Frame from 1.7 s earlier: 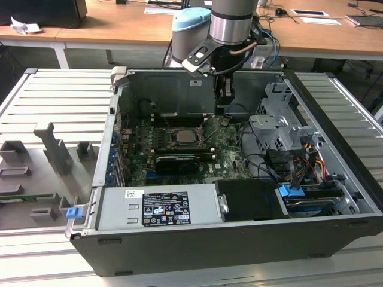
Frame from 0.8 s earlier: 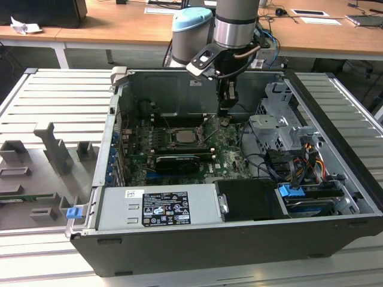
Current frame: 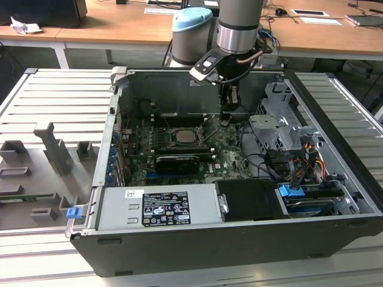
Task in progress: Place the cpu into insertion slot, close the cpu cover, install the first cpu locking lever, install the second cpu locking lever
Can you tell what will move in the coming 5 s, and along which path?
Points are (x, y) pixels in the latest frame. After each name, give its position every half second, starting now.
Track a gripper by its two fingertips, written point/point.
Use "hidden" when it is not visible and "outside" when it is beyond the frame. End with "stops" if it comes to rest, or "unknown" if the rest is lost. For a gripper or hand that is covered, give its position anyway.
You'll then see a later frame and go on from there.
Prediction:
metal CPU socket cover: (208, 129) (207, 128) (205, 128) (204, 127) (202, 127) (201, 127) (201, 126) (200, 126) (199, 126) (191, 132) (186, 137)
gripper: (224, 121)/(224, 121) (222, 124)/(222, 124) (218, 125)/(218, 125) (215, 125)/(215, 125) (214, 125)/(214, 125) (212, 125)/(212, 125) (211, 126)/(211, 125) (209, 126)/(209, 126) (208, 126)/(208, 126) stops

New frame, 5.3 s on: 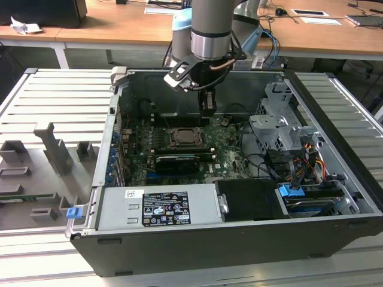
gripper: (204, 126)/(204, 126) (203, 126)/(203, 126) (203, 126)/(203, 126) (200, 126)/(200, 126) (199, 127)/(199, 127) (198, 127)/(198, 127) (196, 127)/(196, 127) (192, 127)/(192, 127) (189, 127)/(189, 127) stops

